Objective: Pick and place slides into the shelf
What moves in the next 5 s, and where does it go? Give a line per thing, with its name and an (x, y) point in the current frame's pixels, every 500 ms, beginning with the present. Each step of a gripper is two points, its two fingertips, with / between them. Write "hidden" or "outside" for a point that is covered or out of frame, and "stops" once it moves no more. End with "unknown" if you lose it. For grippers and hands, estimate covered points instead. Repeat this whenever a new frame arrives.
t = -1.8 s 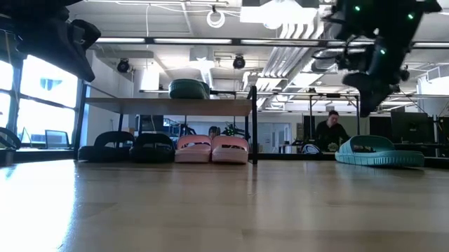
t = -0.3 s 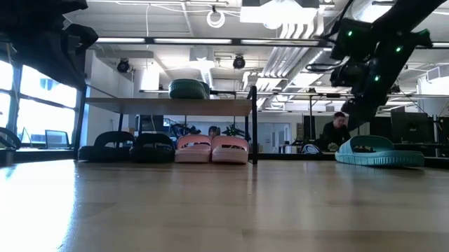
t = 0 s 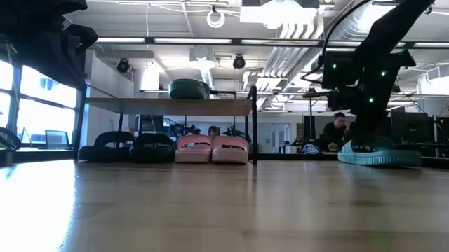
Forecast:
teal slide sandal: (379, 152) (378, 152) (377, 152) (377, 153) (377, 153) (370, 147) (335, 108) (285, 34) (242, 38) (233, 75) (234, 81)
robot's right gripper: (357, 146)/(361, 138) (356, 143)/(358, 134) (355, 142)/(359, 133) (357, 148)/(360, 140) (361, 148)/(363, 143) (355, 143)/(356, 143) (327, 102)/(327, 102) (278, 17)/(278, 17) (245, 29)/(245, 29) (231, 68)/(231, 68) (237, 75)/(237, 75)

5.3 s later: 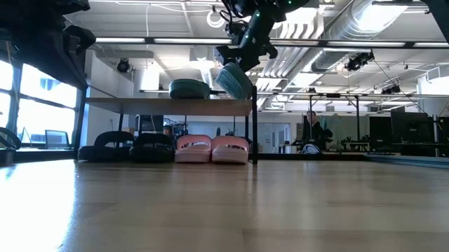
robot's right gripper: (235, 75)/(235, 75) (234, 76)/(236, 76) (233, 75)/(239, 75) (229, 79)/(235, 78) (234, 81)/(240, 80) (228, 81)/(234, 81) (236, 62)/(241, 62) (249, 36)/(251, 33) (243, 65)/(249, 60) (238, 78)/(247, 71) (235, 85)/(245, 78)

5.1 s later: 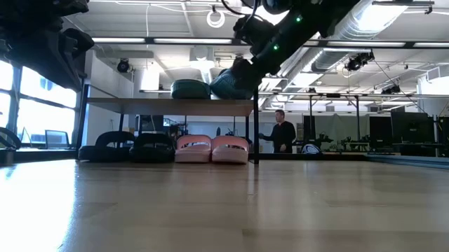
teal slide sandal: (232, 85) (232, 83) (236, 69) (241, 55) (230, 63) (229, 77) (230, 83) (230, 84) stops
robot's left gripper: (78, 85)/(78, 85) (78, 85)/(78, 85) (78, 85)/(78, 85) (78, 85)/(78, 85) (78, 85)/(78, 85) (78, 85)/(78, 85) (78, 85)/(78, 85) (78, 85)/(78, 85) (78, 85)/(78, 85) (78, 85)/(78, 85) (104, 73)/(104, 73)
robot's right gripper: (236, 87)/(245, 79) (235, 82)/(237, 80) (243, 41)/(244, 39) (247, 32)/(248, 31) (230, 55)/(231, 53) (230, 67)/(232, 65) (231, 83)/(232, 82) (229, 89)/(230, 87) (223, 86)/(224, 85) (224, 87)/(228, 83) (221, 85)/(228, 78)

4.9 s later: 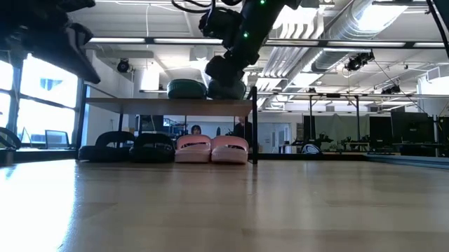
robot's left gripper: (97, 77)/(97, 77) (119, 56)/(119, 56) (129, 38)/(129, 38) (120, 58)/(120, 58) (120, 59)/(120, 59) (126, 61)/(126, 61) (151, 56)/(151, 56) (161, 81)/(161, 81) (165, 74)/(165, 74) (160, 96)/(160, 96) (166, 97)/(166, 97)
robot's right gripper: (222, 85)/(228, 78) (221, 57)/(229, 53) (232, 65)/(238, 63) (232, 80)/(234, 79) (234, 83)/(236, 80) (234, 89)/(237, 86) (233, 88)/(235, 85) (231, 87)/(234, 84) (227, 85)/(233, 80) (226, 43)/(231, 42) (265, 51)/(265, 51)

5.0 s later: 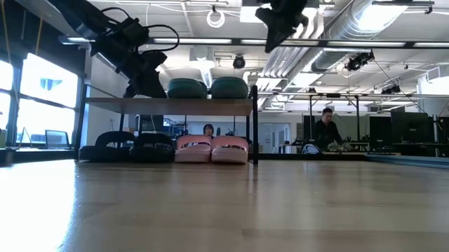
robot's left gripper: (166, 97)/(166, 97) (171, 96)/(172, 96) (172, 95)/(172, 95) (165, 84)/(165, 84) (149, 31)/(149, 31) outside outside outside outside outside (114, 16)/(114, 16)
robot's right gripper: (265, 51)/(265, 51) (259, 90)/(259, 90) (253, 90)/(253, 90) (264, 85)/(264, 85) (306, 53)/(306, 53) outside outside outside outside outside (367, 6)/(367, 6)

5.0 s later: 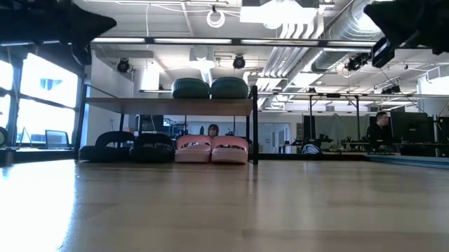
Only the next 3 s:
robot's left gripper: (114, 16)/(114, 16) (120, 47)/(120, 47) (121, 59)/(121, 59) stops
robot's right gripper: (367, 6)/(367, 6) (362, 34)/(362, 34) (358, 59)/(358, 59) stops

